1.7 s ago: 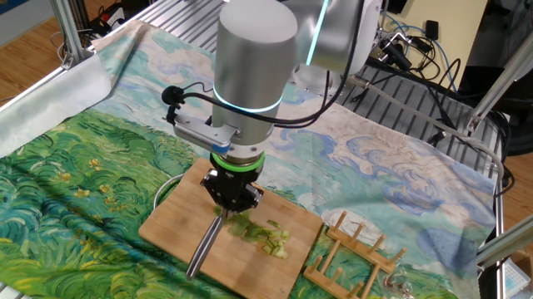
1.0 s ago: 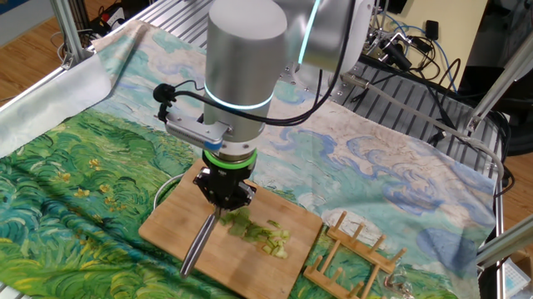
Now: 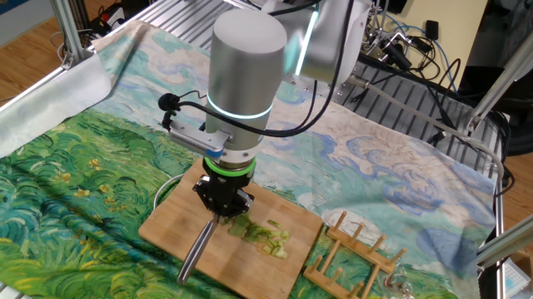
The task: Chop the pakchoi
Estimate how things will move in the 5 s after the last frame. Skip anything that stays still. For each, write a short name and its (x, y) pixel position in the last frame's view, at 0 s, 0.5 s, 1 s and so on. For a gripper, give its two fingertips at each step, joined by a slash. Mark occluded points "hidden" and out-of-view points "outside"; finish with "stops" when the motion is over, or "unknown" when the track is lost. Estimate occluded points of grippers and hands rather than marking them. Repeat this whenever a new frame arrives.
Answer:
steel kitchen knife: (216, 217) (218, 212) (221, 211) (219, 216) (220, 215) (220, 216) (236, 216) (253, 216) (272, 215) (306, 214) (330, 218)
gripper: (222, 219)/(221, 219) (223, 216)/(222, 215) (225, 213)/(225, 213) (222, 222)/(221, 222) (225, 224)/(224, 224) (227, 217)/(226, 216) (227, 215)/(227, 215) (245, 214)/(244, 214) (282, 213)/(282, 213) (314, 213)/(313, 213) (337, 218)/(337, 218)

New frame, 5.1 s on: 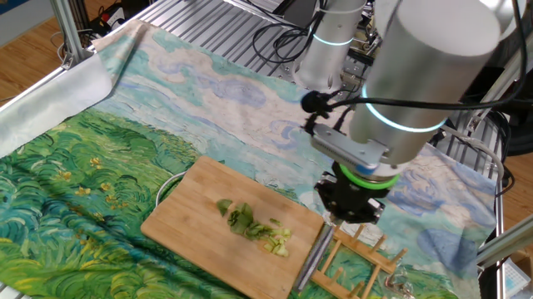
steel kitchen knife: (335, 219) (337, 226) (337, 227) (338, 229) (340, 231) (346, 233) (346, 242) (343, 243) (340, 248) (337, 253) (334, 257)
gripper: (341, 220)/(341, 219) (342, 228)/(341, 228) (342, 225)/(342, 225) (342, 226)/(342, 226) (343, 226)/(342, 225) (353, 231)/(353, 231) (351, 238)/(350, 237) (349, 242)/(348, 241) (343, 245)/(342, 245) (340, 254)/(339, 253) (337, 257)/(337, 256)

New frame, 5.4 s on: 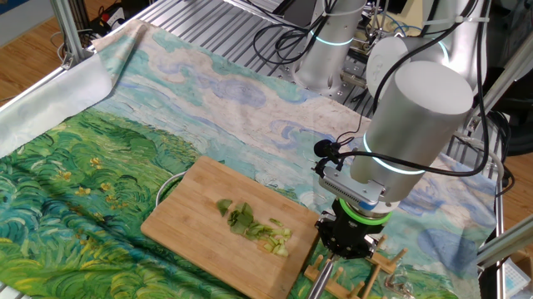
gripper: (336, 257)/(336, 256) (336, 258)/(335, 258) (336, 259)/(335, 258) (341, 261)/(331, 255) (345, 263)/(328, 253) (345, 257)/(329, 247) (349, 243)/(332, 232) (342, 217)/(328, 210) (316, 199)/(316, 199) (294, 203)/(294, 203) (278, 203)/(278, 203)

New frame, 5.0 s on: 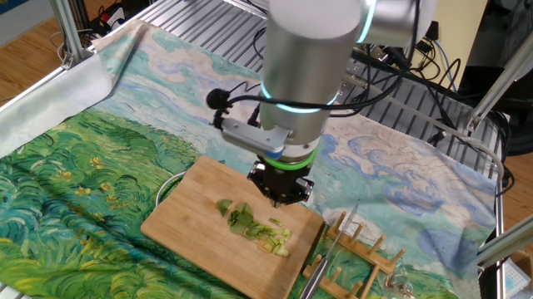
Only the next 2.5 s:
gripper: (278, 204)/(278, 204) (277, 204)/(277, 204) (277, 204)/(277, 204) (260, 190)/(260, 190) (246, 182)/(246, 182) (244, 178)/(244, 178)

